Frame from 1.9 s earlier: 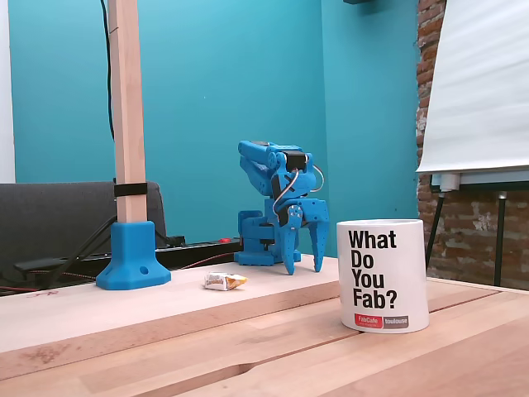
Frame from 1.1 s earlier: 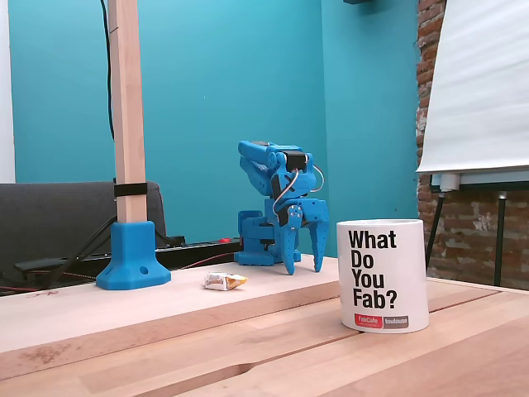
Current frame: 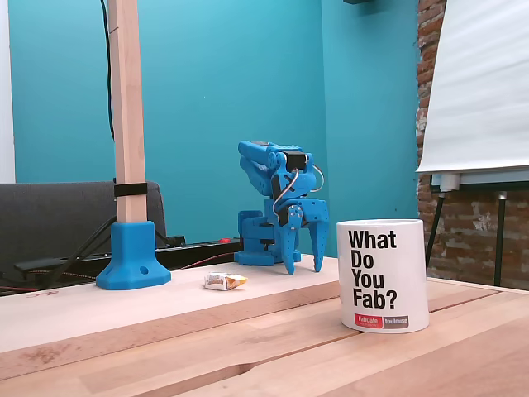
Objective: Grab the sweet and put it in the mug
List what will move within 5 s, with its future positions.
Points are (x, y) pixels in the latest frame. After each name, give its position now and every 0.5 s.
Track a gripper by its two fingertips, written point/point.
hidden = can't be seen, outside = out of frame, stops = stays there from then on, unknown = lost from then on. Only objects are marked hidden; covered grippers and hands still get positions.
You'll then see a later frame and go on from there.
blue gripper: (291, 274)/(317, 271) (293, 271)/(319, 269) (283, 253)/(310, 250) (272, 237)/(300, 235) (259, 229)/(291, 228) (256, 243)/(290, 240) (252, 230)/(284, 227) (236, 234)/(270, 230) (232, 241)/(261, 237) (210, 235)/(240, 233) (202, 245)/(232, 241)

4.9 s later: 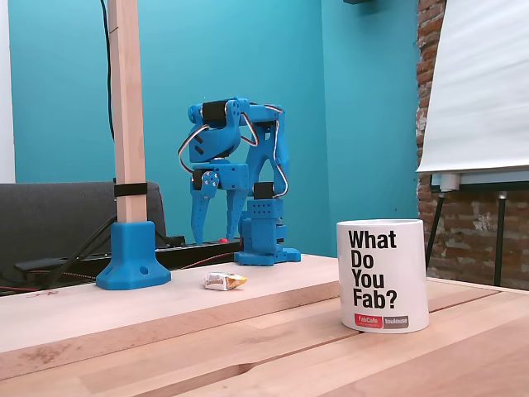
wrapped sweet: (224, 281) (224, 281) (224, 281) (224, 281) (224, 281) (224, 281) (224, 281) (225, 281) (226, 281) (234, 280) (236, 240)
blue gripper: (199, 244)/(230, 241) (212, 248)/(241, 244) (215, 256)/(243, 251) (218, 263)/(245, 258) (214, 270)/(242, 264) (210, 273)/(239, 267) (211, 277)/(240, 270) (210, 287)/(240, 279) (210, 290)/(241, 280) (221, 288)/(241, 280) (224, 247)/(242, 242)

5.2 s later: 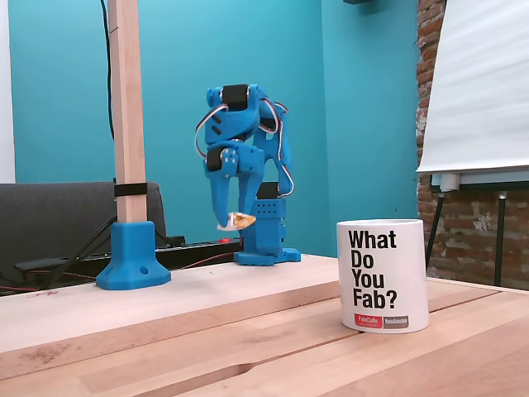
wrapped sweet: (236, 221) (272, 192) (293, 179) (313, 185) (353, 173) (378, 181) (383, 183) (383, 184) hidden hidden hidden
blue gripper: (224, 227)/(243, 222) (260, 196)/(279, 193) (280, 184)/(300, 180) (300, 190)/(320, 186) (342, 177)/(359, 173) (367, 186)/(383, 180) (372, 188)/(389, 185) (367, 187)/(389, 186) (350, 185)/(390, 188) (343, 208)/(346, 209) (303, 254)/(315, 252)

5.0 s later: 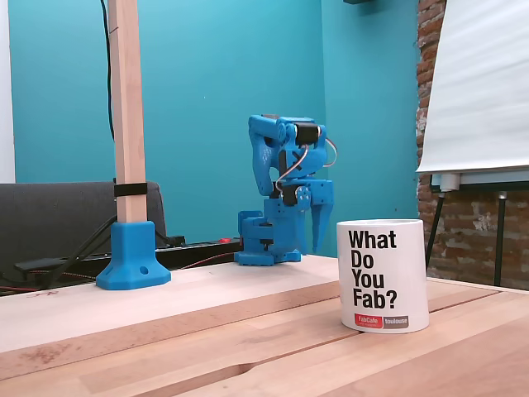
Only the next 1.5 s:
blue gripper: (303, 254)/(315, 252) (295, 270)/(307, 268) (300, 270)/(312, 268) (300, 270)/(312, 268)

